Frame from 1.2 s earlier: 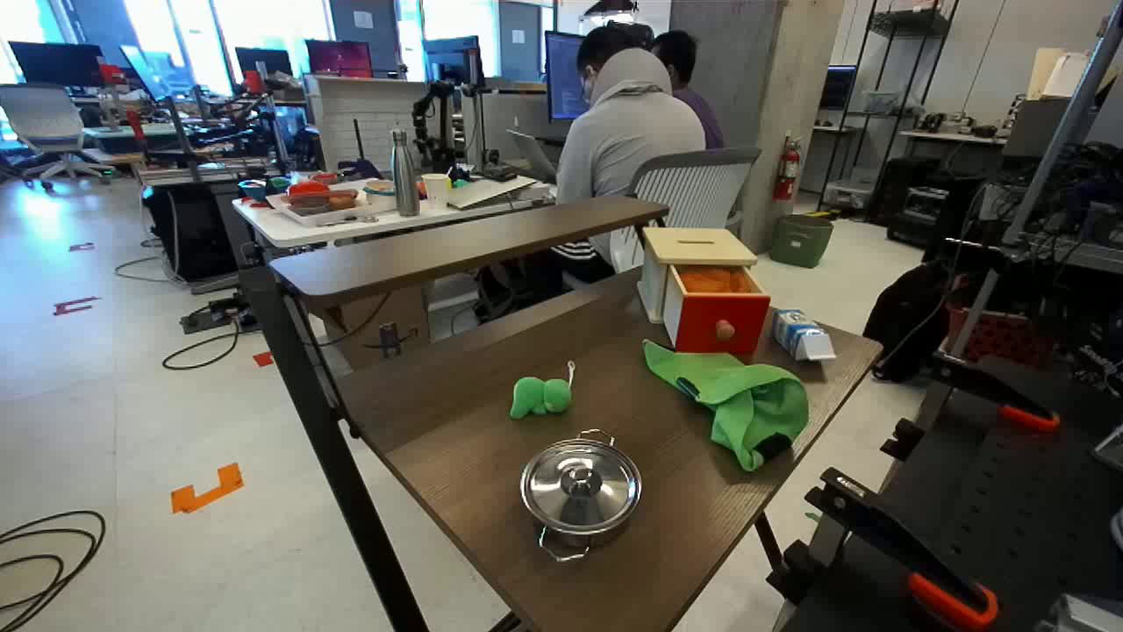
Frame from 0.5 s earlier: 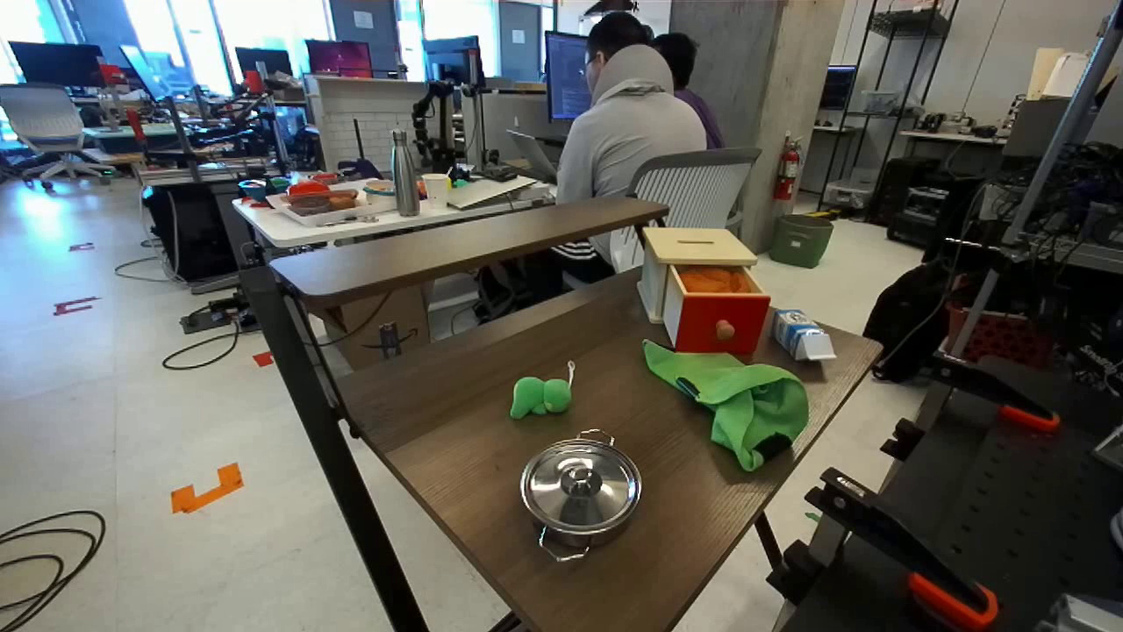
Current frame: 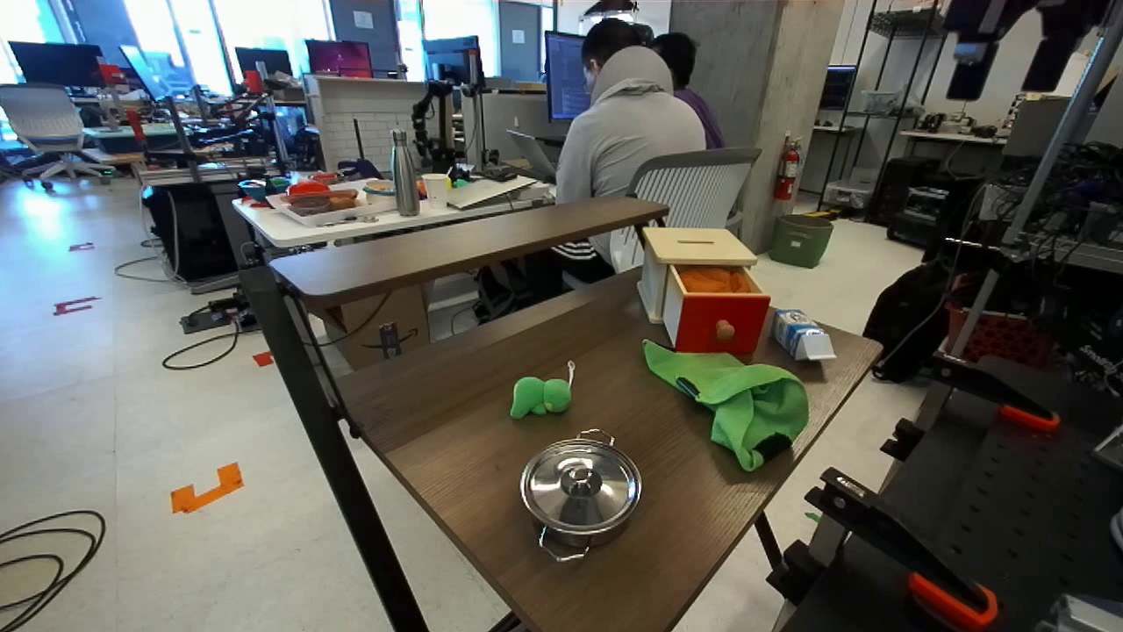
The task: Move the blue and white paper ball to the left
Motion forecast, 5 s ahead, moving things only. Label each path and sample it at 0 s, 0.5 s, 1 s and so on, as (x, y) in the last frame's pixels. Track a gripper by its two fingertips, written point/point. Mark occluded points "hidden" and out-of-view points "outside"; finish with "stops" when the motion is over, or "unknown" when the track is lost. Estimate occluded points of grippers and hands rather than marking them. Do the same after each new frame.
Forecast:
blue and white carton: (802, 335) (802, 335) (802, 335) (802, 335) (802, 335) (808, 322) (816, 303) (824, 284) (754, 263) (679, 242) (630, 291)
gripper: (1036, 92)/(966, 101) (935, 201)/(867, 206) (859, 268)/(795, 271) (844, 301)/(783, 305) (853, 315)/(792, 321) (847, 335)/(793, 339) (832, 338)/(804, 339) (843, 296)/(815, 296) (795, 241)/(766, 239) (700, 243)/(671, 242) (631, 298)/(603, 300)

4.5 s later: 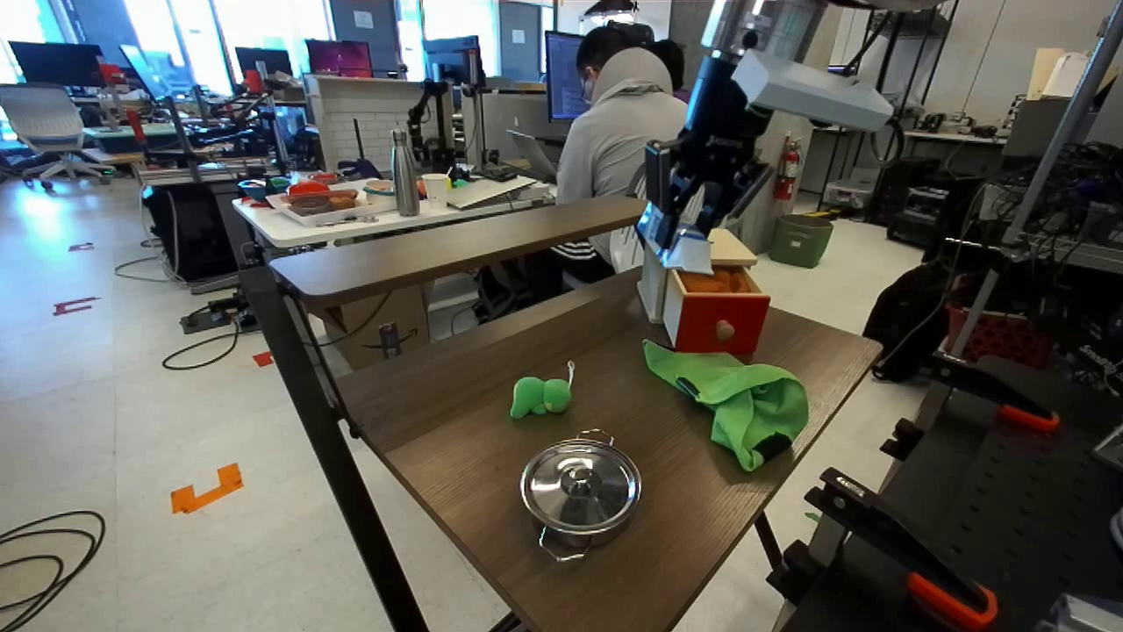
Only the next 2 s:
blue and white carton: (674, 241) (627, 294) (586, 341) (586, 347) (586, 353)
gripper: (695, 246)/(665, 245) (628, 302)/(599, 304) (603, 345)/(576, 349) (604, 354)/(575, 359) (619, 333)/(561, 341)

